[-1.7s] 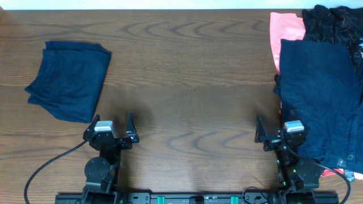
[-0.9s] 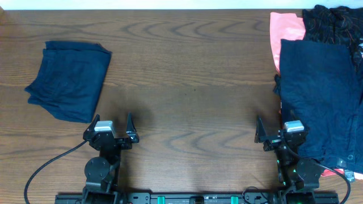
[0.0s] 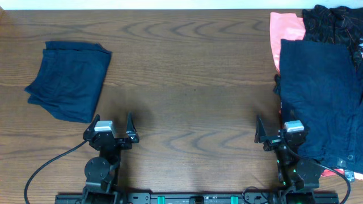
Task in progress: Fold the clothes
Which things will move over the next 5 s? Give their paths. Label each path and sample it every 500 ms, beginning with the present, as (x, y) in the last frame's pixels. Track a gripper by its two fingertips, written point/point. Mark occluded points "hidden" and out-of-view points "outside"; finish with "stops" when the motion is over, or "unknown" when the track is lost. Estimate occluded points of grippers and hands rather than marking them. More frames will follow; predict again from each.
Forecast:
navy blue shorts: (326, 103) (326, 103) (326, 103) (326, 103) (326, 103) (325, 104) (318, 99) (310, 94) (302, 88) (287, 83) (285, 83)
robot's left gripper: (101, 116)/(130, 115) (101, 120)/(131, 118) (99, 106)/(130, 103) (110, 102)/(139, 101) (110, 102)/(139, 101) (110, 102)/(139, 101) (110, 102)/(139, 101) (110, 102)/(139, 101) (110, 95)/(139, 94) (128, 97)/(155, 97) (192, 110)/(215, 112)
robot's right gripper: (258, 116)/(290, 111) (259, 116)/(290, 112) (268, 96)/(300, 97) (273, 82)/(293, 82) (286, 84)/(296, 86) (291, 86)/(291, 86) (291, 76)/(293, 77) (287, 78)/(287, 78) (241, 49)/(242, 49) (238, 78)/(266, 80) (282, 91)/(312, 100)

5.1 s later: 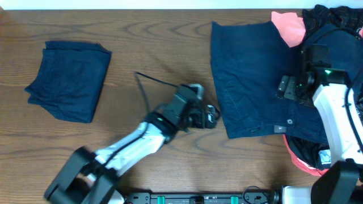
navy blue shorts: (285, 83) (284, 83) (284, 84) (225, 89) (194, 91) (191, 89) (187, 88) (183, 87) (183, 87) (183, 89) (185, 86)
robot's left gripper: (201, 115)/(223, 117) (229, 131)/(244, 129) (223, 128)/(224, 128) (118, 86)/(137, 75) (145, 153)/(165, 137) (177, 164)/(186, 158) (141, 142)/(142, 142) (135, 162)/(144, 152) (138, 153)/(146, 143) (144, 151)/(144, 150) (141, 144)/(142, 144)
robot's right gripper: (287, 92)/(317, 102) (291, 95)/(322, 106) (291, 97)/(322, 108) (289, 98)/(320, 109) (282, 99)/(313, 109) (282, 100)/(313, 109) (260, 112)/(288, 121) (232, 135)/(255, 148) (239, 121)/(258, 138) (256, 134)/(259, 137) (275, 121)/(275, 121)

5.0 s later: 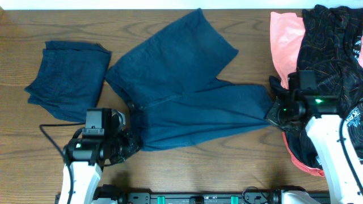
navy blue shorts: (185, 86) (183, 92) (184, 84) (171, 81) (170, 81) (178, 83) (187, 85) (196, 88) (196, 88) (195, 92) (179, 101)
robot's left gripper: (141, 144)/(142, 144) (140, 135)/(140, 135) (121, 104)/(121, 104) (102, 94)/(112, 78) (106, 119)/(118, 99) (116, 118)/(129, 99) (134, 103)/(148, 87) (132, 105)/(148, 89) (128, 107)/(146, 94) (141, 111)/(141, 111) (133, 100)/(134, 100)
robot's right gripper: (275, 121)/(275, 121) (289, 92)/(289, 92) (247, 44)/(247, 44) (210, 42)/(226, 42) (216, 72)/(228, 71) (238, 92)/(247, 92) (246, 95)/(257, 96) (248, 83)/(264, 84) (244, 84)/(260, 85) (231, 83)/(232, 83) (182, 110)/(183, 109)

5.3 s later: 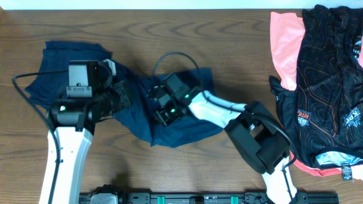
navy blue shorts: (166, 106) (170, 106) (182, 102) (198, 101) (202, 105) (200, 106) (205, 107) (220, 99) (220, 99) (219, 100) (178, 84)
robot's left gripper: (130, 93)/(131, 93) (131, 98)/(131, 97) (146, 92)/(147, 92) (196, 85)/(197, 85) (185, 69)/(193, 66) (169, 74)/(178, 72) (166, 105)/(168, 105) (165, 95)/(184, 92) (177, 73)/(198, 74) (201, 90)/(211, 92) (172, 72)/(173, 72)
robot's right gripper: (153, 121)/(156, 118) (193, 103)/(203, 99) (224, 110)/(231, 108) (226, 111)/(231, 110) (242, 94)/(251, 93) (201, 106)/(210, 103) (219, 116)/(229, 115) (236, 91)/(252, 89) (237, 83)/(260, 79) (238, 87)/(261, 83) (238, 88)/(261, 84)

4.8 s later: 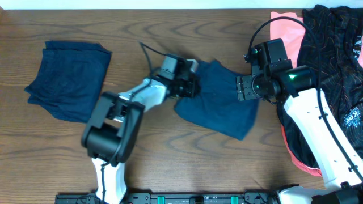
navy blue shorts: (218, 100) (98, 52) (83, 71) (77, 75) (73, 76) (68, 76) (71, 72) (74, 74) stops
folded navy garment: (70, 80) (70, 80) (64, 87) (61, 88) (60, 87) (59, 87) (55, 85) stops
robot's left gripper: (198, 88)/(198, 88) (86, 49)/(87, 48) (50, 89)/(52, 88) (37, 100)/(52, 80) (109, 86)/(123, 80) (124, 102)/(134, 101) (106, 69)/(126, 70) (113, 65)/(138, 69) (125, 115)/(152, 115) (118, 113)/(147, 115) (115, 122)/(145, 125)
robot's right gripper: (238, 88)/(261, 84) (238, 89)/(261, 85) (238, 89)/(261, 85) (238, 89)/(262, 85) (238, 89)/(262, 85) (238, 91)/(262, 87) (239, 93)/(263, 89) (243, 82)/(271, 82) (271, 94)/(299, 104) (289, 104)/(323, 111) (286, 141)/(323, 148)

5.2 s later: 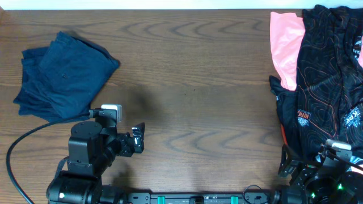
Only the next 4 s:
robot's left gripper: (115, 122)/(145, 125) (115, 122)/(145, 125) (116, 122)/(145, 125) (116, 122)/(145, 125) (116, 122)/(145, 125) (116, 122)/(145, 125) (113, 124)/(143, 127) (107, 122)/(136, 123) (101, 116)/(131, 116)
robot's right gripper: (285, 145)/(320, 152) (288, 139)/(324, 145) (284, 118)/(321, 120) (274, 110)/(309, 109) (269, 114)/(302, 111) stops

